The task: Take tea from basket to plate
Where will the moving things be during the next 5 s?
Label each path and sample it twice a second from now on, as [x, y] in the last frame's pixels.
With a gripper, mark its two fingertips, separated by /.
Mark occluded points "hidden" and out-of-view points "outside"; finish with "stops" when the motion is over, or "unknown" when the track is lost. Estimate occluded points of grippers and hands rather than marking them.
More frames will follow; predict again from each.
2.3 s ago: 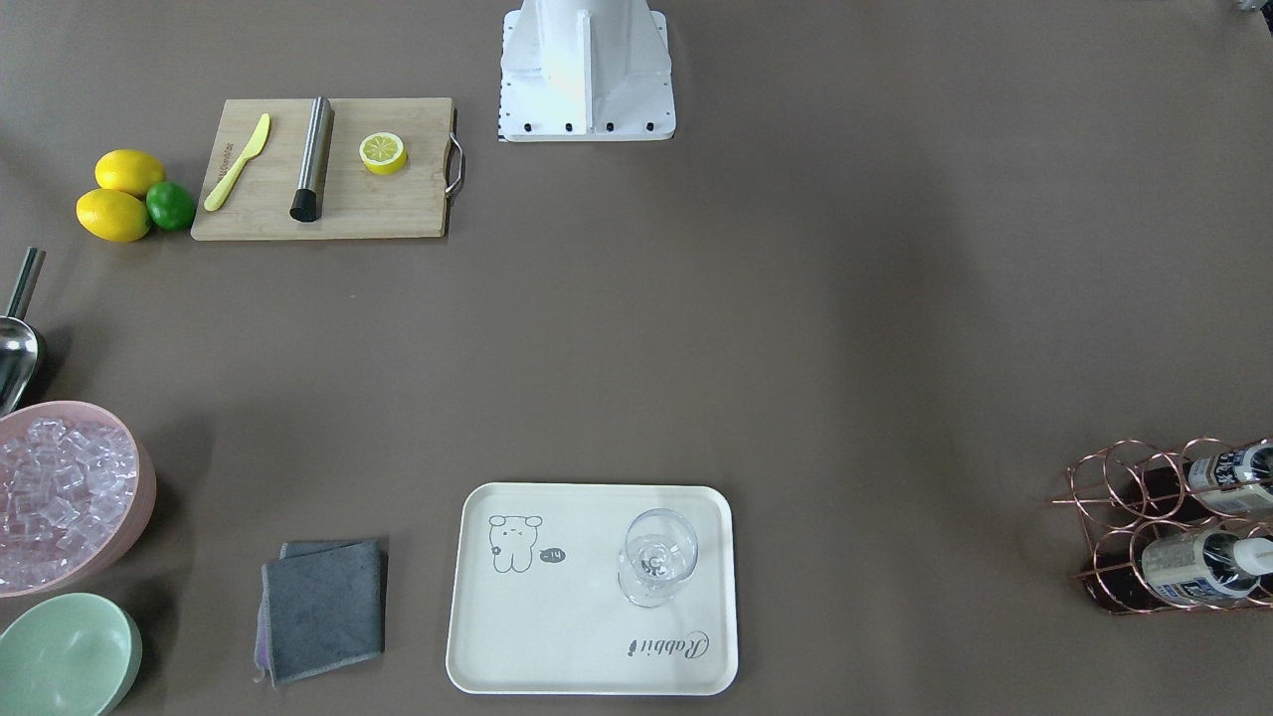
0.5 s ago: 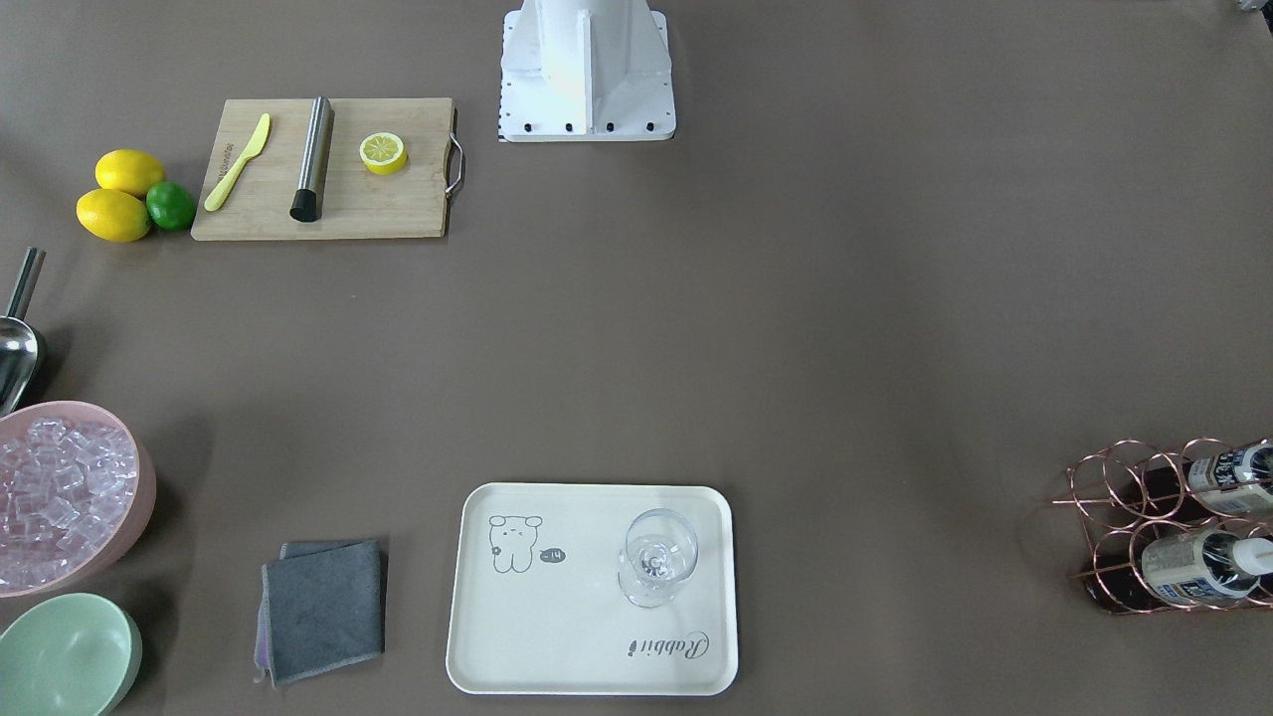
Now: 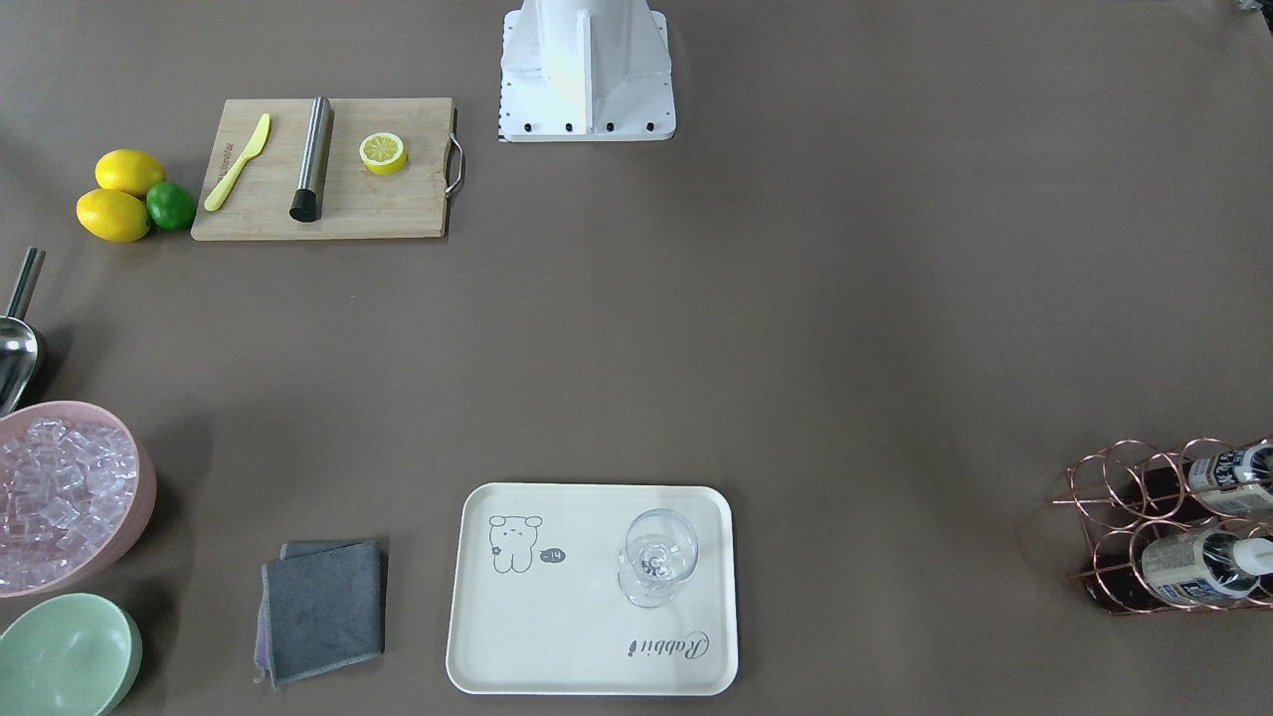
copper wire basket: [1199, 523] [1199, 523] [1200, 515] [1198, 493] [1119, 422] [1040, 351] [897, 310] [746, 273] [620, 245] [607, 257] [608, 267]
tea bottle with white cap: [1181, 569] [1181, 569] [1183, 562] [1182, 542] [1080, 473] [979, 404] [830, 359] [674, 318] [545, 285] [531, 291] [533, 299]
tea bottle with white cap: [1217, 481] [1217, 481] [1219, 473] [1220, 451] [1134, 379] [1047, 307] [903, 270] [751, 237] [624, 213] [611, 223] [612, 232]
tea bottle with white cap: hidden hidden hidden hidden hidden [1144, 378] [1000, 347] [837, 311] [701, 284] [685, 295] [685, 301]
robot's left gripper: outside outside outside outside outside [1231, 299]/[1215, 275] [980, 239]/[970, 216] [766, 195]/[760, 174] [649, 165]/[646, 146] [629, 179]/[627, 160] [630, 199]/[628, 180]

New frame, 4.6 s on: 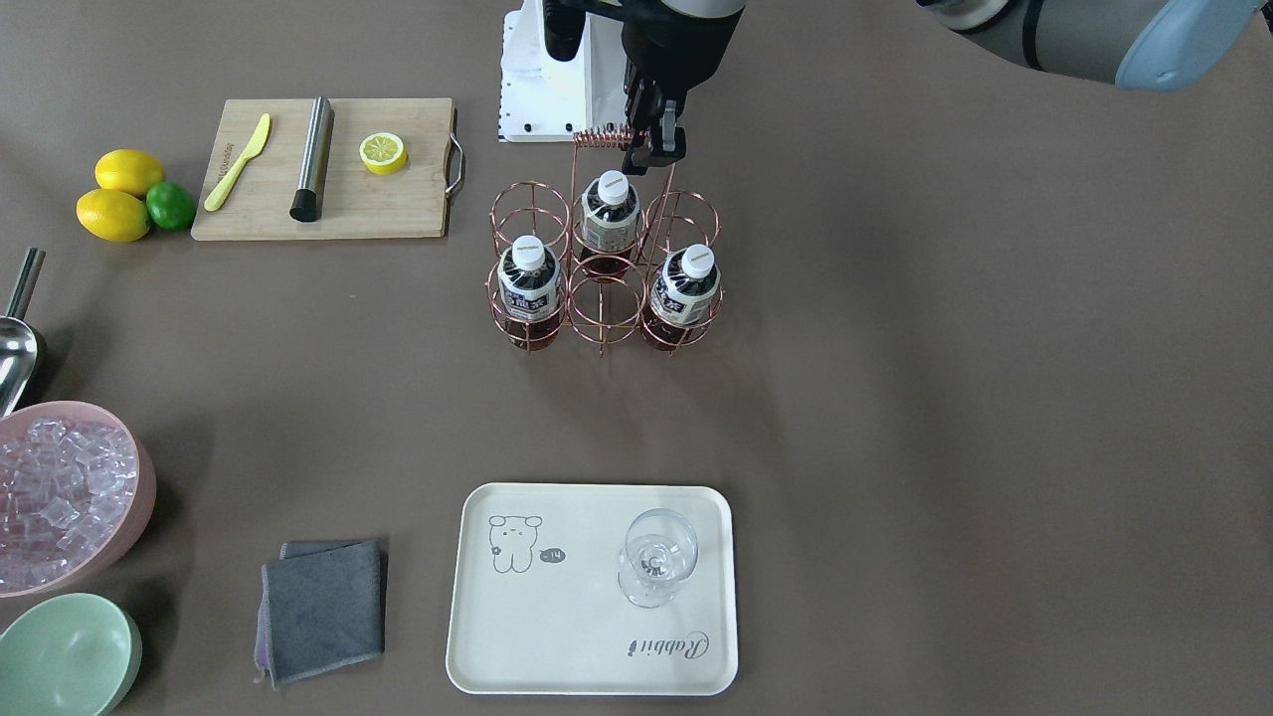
copper wire basket: [605, 259] [609, 269] [614, 279] stops
robot's left gripper: [630, 182]/[628, 163] [631, 200]/[629, 181] stops
robot's right gripper: outside outside [121, 332]/[27, 378] [253, 320]/[158, 375] [372, 286]/[280, 340] [460, 261]/[369, 311] [520, 255]/[436, 300] [555, 248]/[477, 286] [557, 259]/[486, 292] [548, 276]/[502, 297] [552, 275]/[506, 296]

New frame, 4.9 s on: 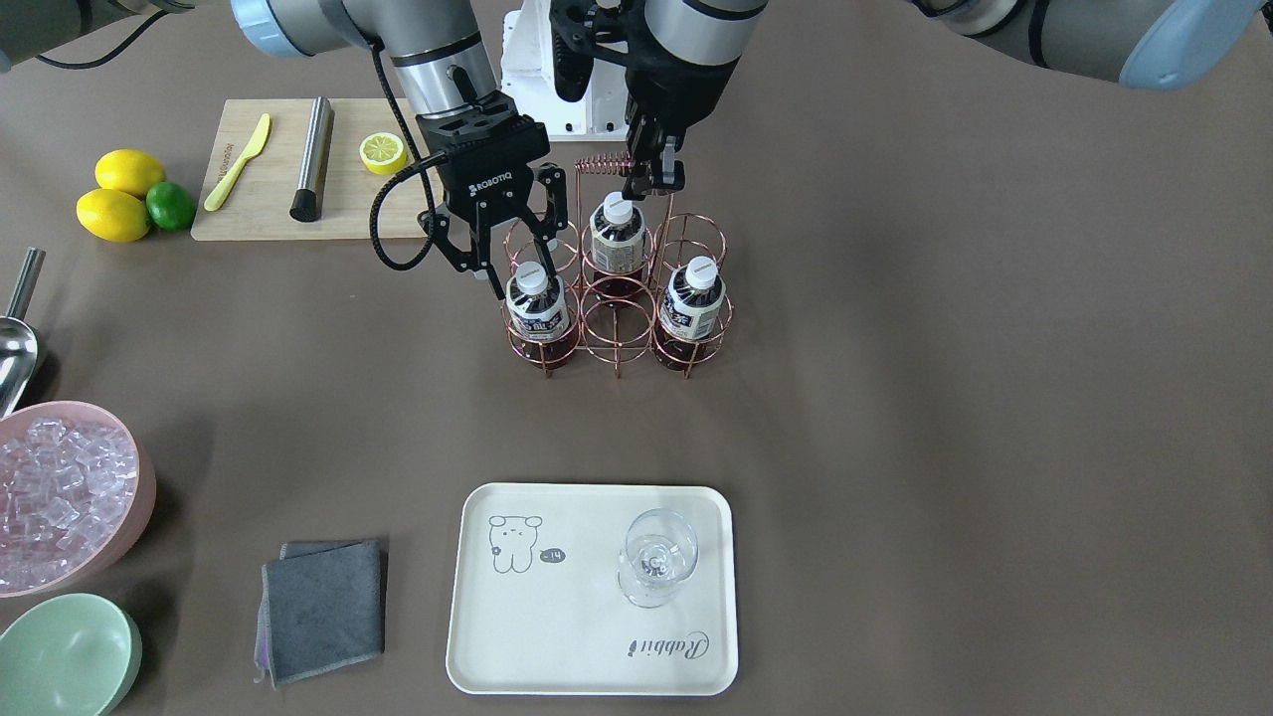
copper wire basket: [617, 286] [617, 286] [617, 286] [617, 287] [617, 289] [616, 291] [613, 292] [617, 292] [622, 292] [726, 337] [840, 385]
tea bottle with white cap: [539, 314] [540, 309] [541, 303] [536, 297] [526, 290] [506, 278] [457, 264] [435, 364] [419, 494] [446, 519] [477, 535]
tea bottle with white cap: [619, 247] [619, 247] [619, 247] [619, 247] [618, 247] [614, 251] [611, 252] [617, 253] [626, 255] [730, 297] [844, 343]
tea bottle with white cap: [690, 312] [691, 312] [692, 312] [692, 312] [692, 312] [692, 312] [691, 314] [695, 319] [702, 326] [816, 372] [941, 422]
robot's left gripper: [630, 206]/[629, 188] [633, 212]/[632, 194] [635, 213]/[633, 195] [636, 214]/[634, 196] [636, 213]/[634, 195] [636, 210]/[634, 192] [636, 210]/[634, 191] [636, 207]/[634, 189] [655, 214]/[652, 195] [727, 241]/[722, 221] [889, 295]/[881, 273]
robot's right gripper: [551, 275]/[505, 296] [550, 278]/[518, 292] [552, 269]/[524, 282] [552, 255]/[522, 267] [534, 252]/[503, 266] [503, 225]/[469, 239] [442, 195]/[402, 211] [392, 265]/[349, 281] [402, 442]/[360, 460] [450, 535]/[411, 552] [487, 526]/[451, 542]

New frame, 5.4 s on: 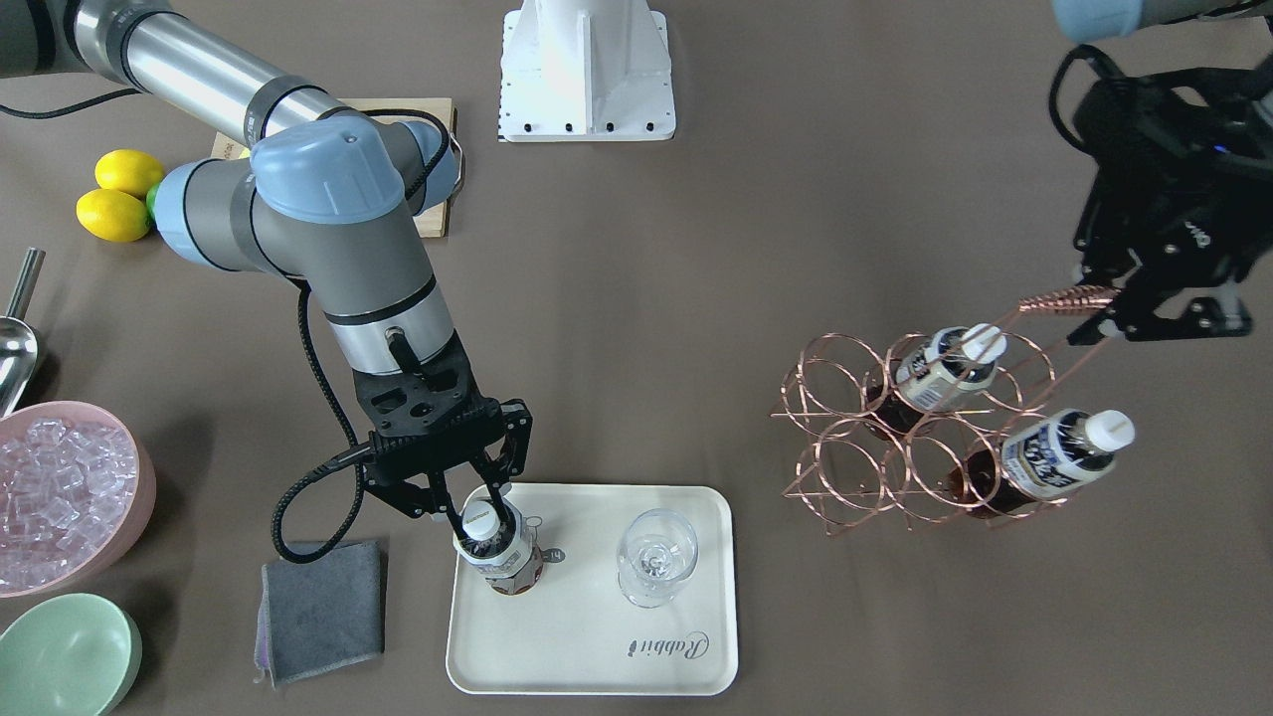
copper wire basket: [929, 424] [1096, 459] [1170, 485] [1196, 505] [1222, 526] [1220, 520] [1217, 513] [1215, 508] [1212, 512] stops
tea bottle with white cap: [933, 380] [1117, 411] [1197, 436] [1222, 458] [1246, 480] [1242, 477] [1237, 473] [1232, 469] stops
tea bottle with white cap: [1038, 461] [1202, 503] hidden hidden hidden hidden hidden hidden hidden hidden hidden
robot's left gripper: [1064, 347]/[1053, 323] outside outside outside outside outside outside outside outside outside outside
robot's right gripper: [502, 518]/[467, 533] [513, 510]/[479, 525] [544, 484]/[452, 524] [530, 484]/[434, 525] [391, 442]/[280, 481] [167, 389]/[62, 407] [27, 332]/outside outside outside stops

